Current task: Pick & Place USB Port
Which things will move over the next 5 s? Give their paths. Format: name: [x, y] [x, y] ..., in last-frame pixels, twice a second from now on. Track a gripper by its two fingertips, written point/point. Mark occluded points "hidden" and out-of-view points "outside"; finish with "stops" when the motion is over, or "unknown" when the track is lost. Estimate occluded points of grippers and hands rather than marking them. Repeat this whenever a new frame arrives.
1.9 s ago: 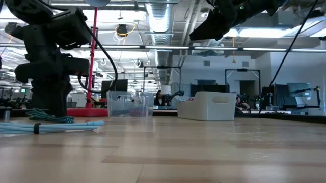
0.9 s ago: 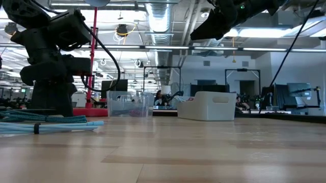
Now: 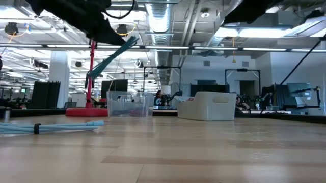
teal braided cable bundle: [112, 57] [130, 76] [131, 86] [130, 94] [129, 95] [127, 106] stops
robot's left gripper: [126, 45]/[126, 45] [141, 63]/[141, 63] [139, 77]/[140, 77] [139, 85]/[139, 85] [138, 84]/[139, 84] [138, 84]/[139, 84] [138, 80]/[139, 79] [131, 71]/[130, 68] [106, 72]/[105, 67] [73, 108]/[73, 103] [82, 121]/[82, 116]
robot's right gripper: [225, 21]/[224, 23] [238, 11]/[237, 13] [246, 12]/[244, 15] [261, 23]/[259, 26] [271, 13]/[269, 17] stops

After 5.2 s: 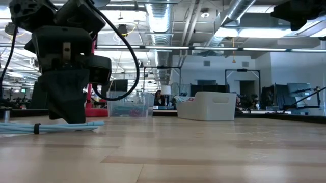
light blue cable bundle: [45, 128] [44, 128] [46, 128] [74, 116] [137, 89] [170, 65] [175, 45] [178, 38] [179, 35] stops
robot's left gripper: [79, 127]/[79, 122] [72, 127]/[72, 121] [73, 126]/[73, 123] [107, 108]/[107, 108] [165, 66]/[165, 66] [179, 46]/[179, 46] [180, 22]/[180, 22] [180, 13]/[180, 13] [179, 10]/[179, 10] stops
robot's right gripper: [271, 12]/[269, 16] [271, 12]/[269, 16] [271, 12]/[269, 16] [271, 12]/[269, 16] [271, 12]/[269, 16] [266, 13]/[264, 17] [236, 10]/[233, 16] [210, 22]/[209, 29] [194, 33]/[193, 39] [169, 39]/[170, 46] [166, 43]/[166, 43]

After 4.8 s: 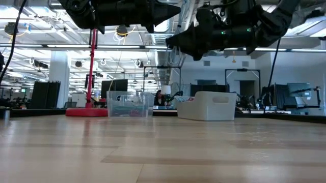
light blue cable bundle: [179, 33] [179, 33] [179, 37] [191, 54] [201, 69] hidden hidden hidden hidden hidden hidden
robot's left gripper: [179, 9]/[179, 9] [179, 9]/[179, 9] [163, 2]/[163, 2] [153, 16]/[153, 16] [137, 7]/[137, 6] [129, 9]/[129, 8] [129, 9]/[129, 8] [121, 35]/[121, 35] [118, 39]/[117, 39] [118, 38]/[118, 38] [111, 45]/[111, 44]
robot's right gripper: [166, 42]/[167, 45] [166, 43]/[166, 43] [168, 49]/[168, 49] [182, 60]/[182, 60] [196, 82]/[196, 82] [198, 85]/[199, 85] [201, 78]/[203, 78] [204, 47]/[205, 49] [210, 23]/[210, 26] stops

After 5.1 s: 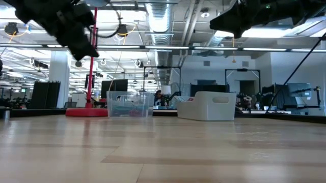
robot's left gripper: [100, 55]/[100, 54] [67, 60]/[67, 60] [57, 78]/[57, 77] [57, 88]/[57, 87] [93, 76]/[93, 76] [63, 84]/[63, 84] outside outside outside outside outside
robot's right gripper: [210, 23]/[210, 26] [210, 26]/[210, 29] [210, 26]/[210, 29] [210, 26]/[210, 29] [210, 26]/[210, 29] [210, 27]/[210, 30] [210, 27]/[210, 30] [211, 29]/[211, 32] [211, 34]/[211, 37] stops

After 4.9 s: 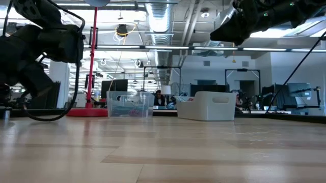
robot's left gripper: outside outside outside outside [76, 83]/[76, 83] [67, 90]/[67, 89] [30, 91]/[32, 85] outside outside/[1, 101] [1, 109]/[2, 104] outside
robot's right gripper: [210, 36]/[210, 38] [211, 36]/[211, 38] [211, 36]/[211, 38] [211, 36]/[211, 38] [212, 41]/[212, 44] [212, 43]/[212, 45] stops

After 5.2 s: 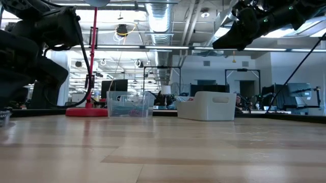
black-and-white braided cable bundle: [2, 117] [46, 104] [99, 84] [128, 71] [134, 71] [138, 93] [138, 93] [133, 105] [132, 108] stops
robot's left gripper: outside [55, 103]/[55, 103] [107, 58]/[107, 58] [127, 49]/[127, 49] [130, 51]/[130, 51] [138, 76]/[138, 76] [137, 76]/[138, 76] [136, 76]/[137, 75] [136, 38]/[136, 37] [126, 22]/[126, 21] [112, 32]/[111, 32]
robot's right gripper: [213, 45]/[213, 47] [213, 45]/[213, 47] [214, 46]/[214, 47] [217, 40]/[218, 42] [219, 45]/[220, 46] [219, 45]/[220, 46] [219, 45]/[220, 46] [219, 45]/[220, 46] [236, 29]/[236, 31] [251, 20]/[250, 23] [253, 27]/[251, 31]

